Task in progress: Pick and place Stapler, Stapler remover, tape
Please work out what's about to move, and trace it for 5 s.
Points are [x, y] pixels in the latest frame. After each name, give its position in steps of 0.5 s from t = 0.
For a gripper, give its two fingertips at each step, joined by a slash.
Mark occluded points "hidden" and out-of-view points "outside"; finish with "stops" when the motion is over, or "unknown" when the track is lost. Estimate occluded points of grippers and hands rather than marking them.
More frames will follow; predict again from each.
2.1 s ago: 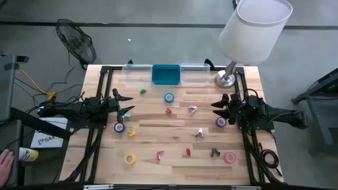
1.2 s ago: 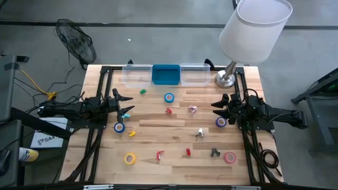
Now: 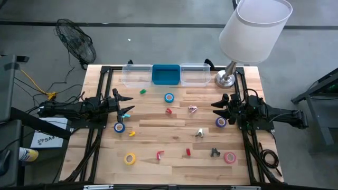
robot's right gripper: [212, 111]/[211, 105] [212, 108]/[211, 102] [212, 104]/[211, 101] [212, 102]/[211, 102] [213, 101]/[217, 102] [215, 105]/[222, 105] [217, 111]/[224, 111] [217, 120]/[225, 119] [216, 124]/[223, 122] [213, 125]/[221, 123] [215, 125]/[219, 124]

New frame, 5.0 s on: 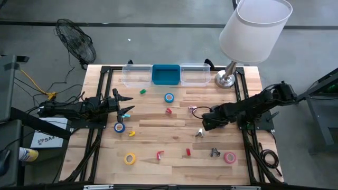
robot's right gripper: [215, 125]/[219, 124] [215, 125]/[216, 125] [201, 115]/[202, 115] [193, 88]/[194, 88] [184, 75]/[185, 74] [195, 76]/[196, 76] [198, 78]/[199, 78] [197, 80]/[200, 79] [197, 81]/[201, 79] [192, 82]/[196, 81] [202, 106]/[206, 103]

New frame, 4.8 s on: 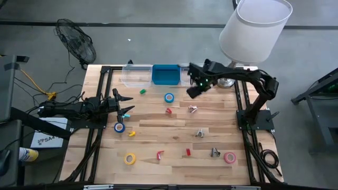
robot's right gripper: [196, 95]/[200, 93] [205, 120]/[208, 116] [214, 138]/[218, 135] [226, 156]/[232, 154] [228, 159]/[233, 157] [229, 160]/[234, 158] [226, 162]/[230, 160] [227, 162]/[231, 159] [226, 159]/[230, 157] stops

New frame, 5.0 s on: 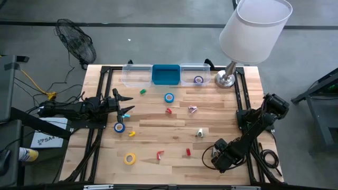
pink tape roll: hidden hidden hidden hidden [193, 85] hidden hidden hidden [198, 79] stops
robot's right gripper: [225, 158]/[228, 156] [227, 158]/[227, 157] [227, 153]/[228, 152] [209, 125]/[210, 125] [190, 87]/[191, 87] [193, 77]/[194, 77] [196, 78]/[197, 78] [196, 79]/[197, 79] [194, 80]/[198, 80] [191, 80]/[195, 79] [201, 103]/[205, 102]

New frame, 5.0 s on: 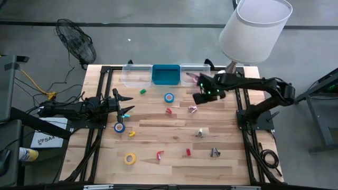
white staple remover: [200, 133] [200, 133] [200, 133] [200, 133] [200, 133] hidden hidden hidden hidden [171, 79] [172, 74]
robot's right gripper: [201, 103]/[205, 102] [202, 114]/[209, 113] [199, 124]/[208, 123] [196, 132]/[206, 131] [197, 135]/[206, 134] [199, 136]/[205, 134] [200, 136]/[203, 134] [188, 127]/[190, 125] [176, 101]/[177, 98] [169, 80]/[171, 77] [172, 76]/[174, 74]

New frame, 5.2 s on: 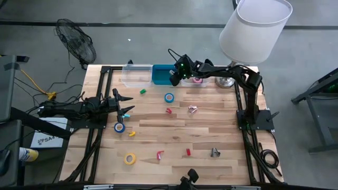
robot's right gripper: [172, 76]/[174, 74] [171, 77]/[175, 74] [170, 75]/[175, 72] [183, 84]/[187, 80] [206, 96]/[207, 89] [202, 106]/[201, 99] [195, 109]/[193, 102] [195, 109]/[193, 102] [195, 110]/[192, 103] [194, 112]/[191, 105] [192, 113]/[190, 108]

